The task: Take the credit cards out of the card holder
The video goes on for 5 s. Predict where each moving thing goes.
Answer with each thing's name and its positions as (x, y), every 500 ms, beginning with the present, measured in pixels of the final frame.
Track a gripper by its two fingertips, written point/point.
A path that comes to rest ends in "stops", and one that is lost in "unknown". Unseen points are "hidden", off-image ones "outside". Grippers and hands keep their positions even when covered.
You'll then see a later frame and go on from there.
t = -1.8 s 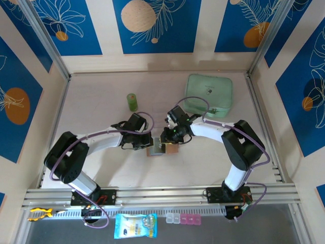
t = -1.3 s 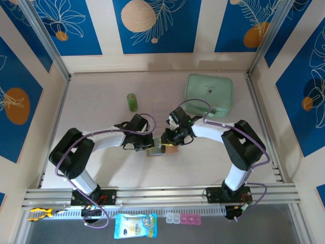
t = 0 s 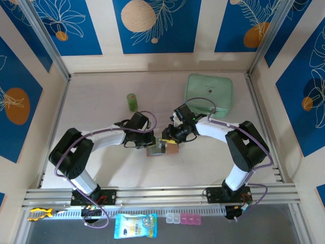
robot's right gripper: (163, 139)/(168, 141) (159, 144)/(164, 145) (158, 144)/(163, 146) (160, 145)/(165, 146) (160, 144)/(166, 145) (158, 146)/(163, 147) (159, 147)/(164, 148) (160, 144)/(165, 145) (163, 142)/(168, 144) stops

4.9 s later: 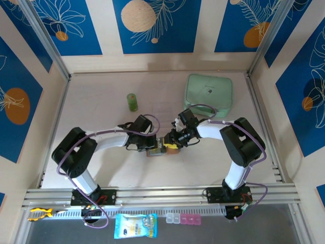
black VIP credit card: (161, 145) (161, 145) (161, 145) (161, 145) (161, 145) (163, 144) (165, 142) (167, 135) (168, 119) (166, 114) (163, 118)
robot's left gripper: (156, 148)/(156, 148) (154, 148)/(154, 148) (154, 148)/(155, 148) (154, 148)/(155, 148) (154, 149)/(155, 148) (154, 149)/(155, 148) (154, 148)/(155, 148) (154, 144)/(155, 144) (141, 134)/(143, 134) (135, 134)/(136, 134) (134, 136)/(135, 135)
robot's right gripper: (164, 144)/(169, 146) (165, 145)/(168, 146) (164, 145)/(166, 146) (165, 145)/(168, 146) (164, 145)/(167, 146) (163, 145)/(165, 146) (167, 142)/(167, 142) (170, 134)/(170, 134) (172, 118)/(173, 118) (170, 113)/(170, 113) (166, 116)/(166, 116)

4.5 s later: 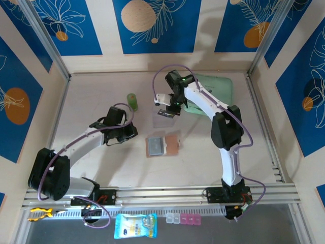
black VIP credit card: (166, 114) (163, 118) (163, 121) stops
robot's left gripper: (135, 134)/(136, 133) (134, 136)/(135, 135) (134, 136)/(135, 136) (134, 136)/(135, 135) (134, 136)/(135, 136) (134, 136)/(135, 136) (137, 137)/(138, 137) (146, 141)/(147, 141) (147, 148)/(147, 148) stops
robot's right gripper: (170, 113)/(170, 113) (166, 116)/(166, 116) (166, 121)/(166, 121) (166, 120)/(166, 116) (165, 113)/(165, 112) (164, 117)/(164, 113) (163, 112)/(164, 109) (163, 128)/(166, 127) (156, 137)/(160, 138) (154, 142)/(159, 143) (156, 144)/(160, 145)

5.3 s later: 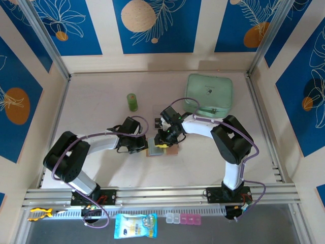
robot's left gripper: (147, 148)/(147, 148) (147, 148)/(147, 148) (146, 144)/(147, 144) (152, 144)/(154, 143) (153, 145)/(156, 144) (155, 144)/(159, 142) (162, 141)/(169, 139) (166, 142)/(173, 140) (162, 140)/(168, 139) (148, 144)/(152, 143) (147, 146)/(150, 145)
robot's right gripper: (157, 145)/(161, 146) (159, 146)/(163, 146) (160, 145)/(163, 146) (161, 146)/(164, 146) (161, 146)/(164, 146) (162, 139)/(165, 140) (174, 136)/(178, 137) (180, 135)/(184, 136) (175, 138)/(179, 138) (164, 142)/(168, 142) (161, 144)/(165, 145)

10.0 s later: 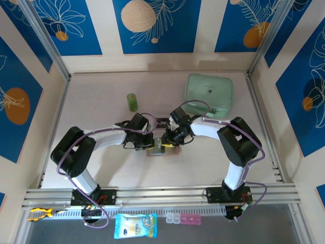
black VIP credit card: (159, 145) (159, 145) (159, 145) (162, 144) (165, 143) (167, 137) (169, 127) (167, 119) (165, 119) (163, 122) (163, 123)
robot's left gripper: (153, 147)/(154, 147) (153, 147)/(154, 147) (153, 147)/(154, 147) (153, 147)/(154, 147) (153, 147)/(154, 147) (153, 147)/(153, 147) (147, 142)/(148, 142) (141, 141)/(142, 141) (140, 142)/(141, 141) (140, 143)/(141, 142) (145, 144)/(146, 143)
robot's right gripper: (163, 144)/(166, 145) (162, 145)/(165, 146) (162, 145)/(165, 146) (162, 145)/(164, 145) (167, 142)/(168, 142) (171, 137)/(171, 137) (173, 126)/(173, 126) (170, 117)/(170, 117) (167, 117)/(167, 116) stops

